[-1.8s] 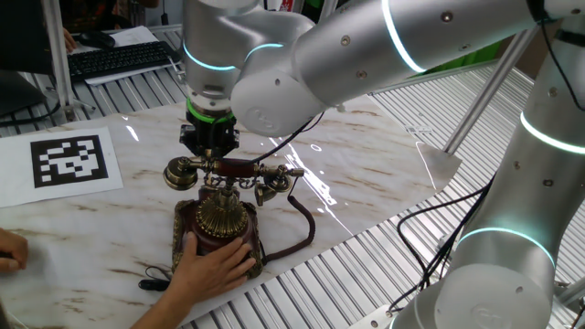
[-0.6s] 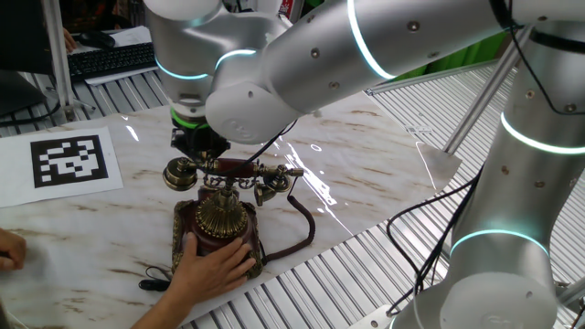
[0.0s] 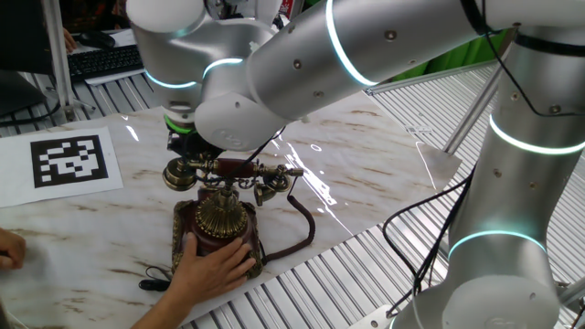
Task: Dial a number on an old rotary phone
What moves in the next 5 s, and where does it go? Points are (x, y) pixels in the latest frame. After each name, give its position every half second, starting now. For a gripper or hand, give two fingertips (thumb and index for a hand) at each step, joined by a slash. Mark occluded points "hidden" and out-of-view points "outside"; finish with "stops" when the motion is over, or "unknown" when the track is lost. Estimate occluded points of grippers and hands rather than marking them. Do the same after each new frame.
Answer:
wooden stick: (200, 175) (200, 176) (200, 176) hidden hidden hidden hidden (199, 174) (202, 166) (204, 162) (206, 159)

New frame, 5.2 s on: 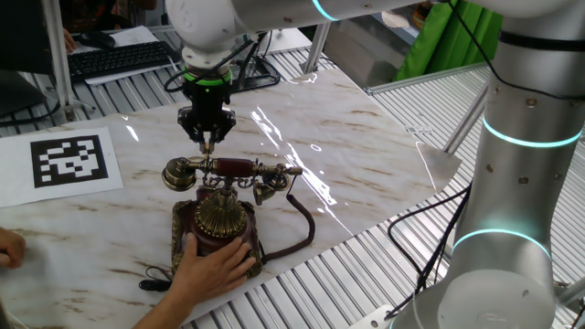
wooden stick: (207, 157) (211, 156) (216, 154) (221, 153) (222, 154) (222, 154) (222, 154) (222, 154) (220, 153) (217, 152) (205, 150)
small black rod: hidden hidden hidden hidden hidden hidden hidden hidden (143, 163) (138, 174) (133, 193)
hand on the left: (12, 262)/(19, 265) (12, 263)/(19, 266) (11, 264)/(19, 267) (22, 252)/(37, 240) (39, 173)/(50, 161) (53, 99)/(57, 90) (45, 104)/(52, 94) (72, 129)/(79, 117) (145, 165)/(148, 154) (137, 177)/(142, 172) (129, 197)/(134, 190)
gripper: (205, 151)/(208, 151) (210, 150)/(213, 150) (215, 149)/(217, 149) (217, 148)/(220, 148) (219, 149)/(222, 149) (219, 149)/(222, 149) (219, 149)/(222, 149) (219, 149)/(222, 149) (218, 150)/(221, 150) (214, 148)/(217, 148) (201, 145)/(204, 145)

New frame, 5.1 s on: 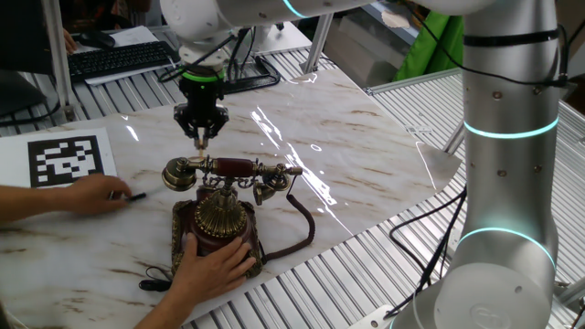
wooden stick: (202, 150) (193, 148) (189, 148) (187, 150) (189, 155) (188, 157) hidden hidden hidden hidden hidden
small black rod: (132, 197) hidden (165, 172) hidden hidden hidden hidden hidden hidden hidden hidden
hand on the left: (127, 202)/(132, 195) (158, 185)/(163, 174) (165, 181)/(168, 169) (145, 192)/(148, 182) (131, 197)/(132, 191) (131, 195)/(131, 190) (131, 195)/(131, 189) (132, 199)/(135, 193) (142, 158)/(150, 151) (209, 156)/(220, 152) (194, 166)/(205, 160)
gripper: (200, 146)/(202, 146) (189, 145)/(192, 145) (186, 144)/(188, 144) (186, 147)/(189, 147) (186, 152)/(189, 152) (186, 154)/(188, 154) (185, 155)/(192, 155) (185, 155)/(193, 154) (188, 152)/(196, 151) (194, 146)/(202, 145) (195, 146)/(203, 145)

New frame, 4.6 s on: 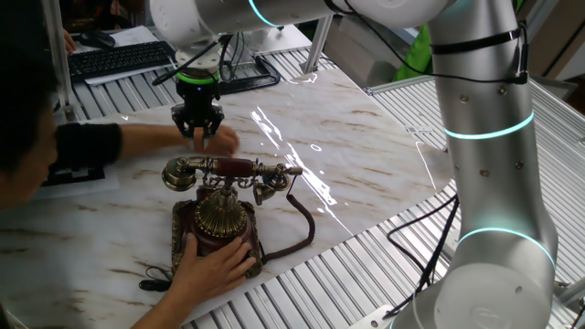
wooden stick: hidden (182, 190) (185, 177) (190, 159) (193, 156) stops
hand on the left: (223, 155)/(234, 153) (186, 169)/(197, 162) (177, 166)/(186, 158) (185, 155)/(191, 149) (187, 154)/(192, 148) (190, 154)/(194, 146) (185, 152)/(189, 145) (180, 150)/(183, 143) (175, 149)/(178, 142) (133, 161)/(137, 156) (81, 177)/(85, 175)

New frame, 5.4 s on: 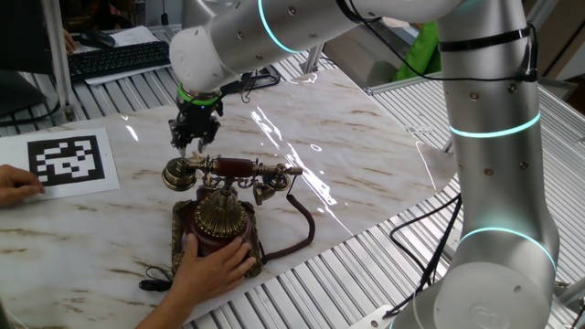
wooden stick: (195, 156) (195, 156) (195, 156) (195, 156) (195, 157) (196, 157) (196, 157) (200, 152) (211, 143) (220, 143) (225, 144)
hand on the left: (39, 189)/(44, 189) (39, 189)/(43, 189) (38, 189)/(43, 189) (38, 188)/(43, 189) (38, 188)/(43, 188) (37, 187)/(43, 188) (37, 187)/(43, 188) (37, 187)/(43, 188) (39, 189)/(45, 191) (94, 243)/(98, 237) (117, 261)/(131, 249)
gripper: (184, 153)/(198, 150) (186, 154)/(200, 151) (186, 157)/(200, 154) (189, 157)/(198, 155) (190, 158)/(197, 156) (191, 158)/(196, 156) (192, 154)/(195, 154) (196, 142)/(198, 142) (206, 128)/(208, 128) (215, 127)/(218, 127) (222, 131)/(225, 131)

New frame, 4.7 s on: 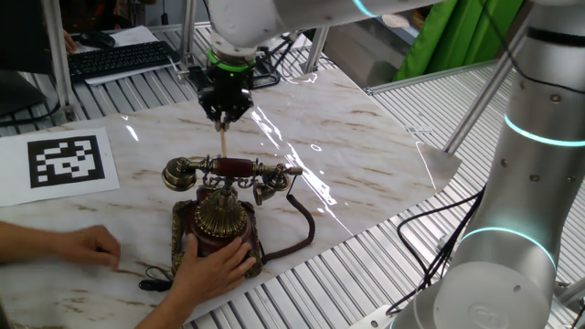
wooden stick: (223, 143) (226, 145) (224, 154) (224, 159) (222, 162) (221, 164) (220, 165) (220, 166) (218, 166) stops
hand on the left: (116, 264)/(119, 256) (117, 259)/(140, 244) (150, 263)/(176, 221) (154, 266)/(179, 225) (158, 263)/(180, 224) stops
gripper: (218, 128)/(221, 128) (220, 135)/(223, 135) (221, 146)/(224, 146) (221, 150)/(224, 150) (218, 152)/(221, 153) (218, 155)/(221, 155) (217, 155)/(220, 155) stops

